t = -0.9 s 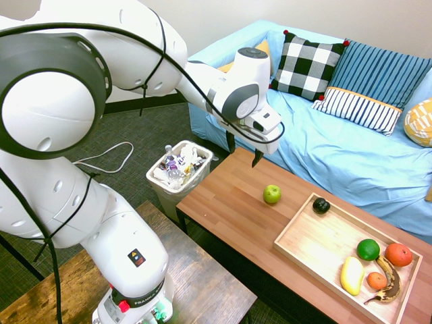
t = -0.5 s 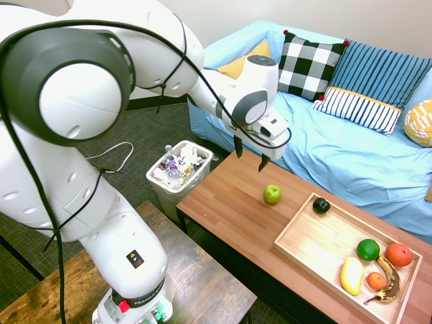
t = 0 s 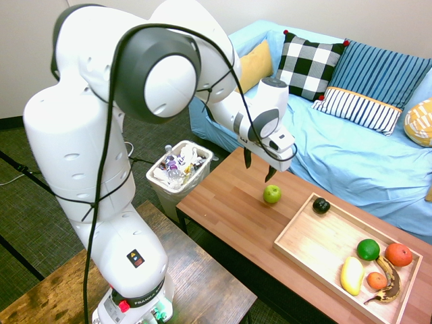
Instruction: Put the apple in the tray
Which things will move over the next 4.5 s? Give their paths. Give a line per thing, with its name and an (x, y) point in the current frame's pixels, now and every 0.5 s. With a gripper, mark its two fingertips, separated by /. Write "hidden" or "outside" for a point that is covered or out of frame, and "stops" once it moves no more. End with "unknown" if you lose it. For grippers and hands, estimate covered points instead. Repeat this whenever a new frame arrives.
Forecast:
green apple: (272, 194) (272, 194) (272, 194) (272, 194) (277, 194) (297, 194) (317, 209) (326, 235) (321, 242) (316, 241)
gripper: (267, 179)/(251, 166) (275, 189)/(260, 175) (277, 193)/(263, 181) (277, 199)/(263, 187) (279, 200)/(266, 188) (285, 192)/(274, 181) (326, 211)/(314, 197) (330, 243)/(319, 226) (324, 249)/(314, 233) (321, 249)/(311, 233)

